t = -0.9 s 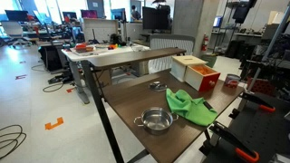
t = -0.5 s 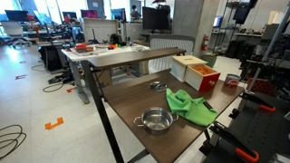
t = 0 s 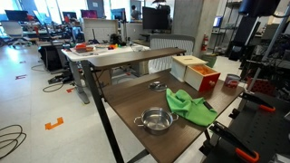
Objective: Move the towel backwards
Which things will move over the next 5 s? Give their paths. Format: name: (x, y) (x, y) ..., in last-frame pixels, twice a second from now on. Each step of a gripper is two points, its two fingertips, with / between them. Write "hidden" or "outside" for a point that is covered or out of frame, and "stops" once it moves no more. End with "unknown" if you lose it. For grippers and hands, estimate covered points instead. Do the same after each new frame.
green towel: (191, 107) (191, 107) (191, 107) (191, 107) (189, 106) (191, 104) (192, 100) (191, 89) (185, 91) (178, 93) (175, 95)
gripper: (238, 56)/(233, 60) (231, 80)/(223, 87) (218, 93)/(208, 100) (213, 100)/(205, 107) (204, 101)/(201, 103) (203, 101)/(203, 101) (202, 87)/(201, 88) (198, 63)/(197, 63) (189, 50)/(188, 50) (175, 63)/(174, 64) (163, 85)/(162, 85)

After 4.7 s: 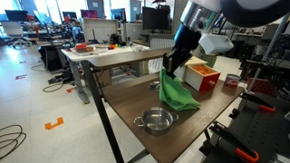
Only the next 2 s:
gripper: (168, 75)/(167, 75) (161, 89)/(160, 90) (162, 92)/(160, 93) (170, 87)/(160, 92) unknown

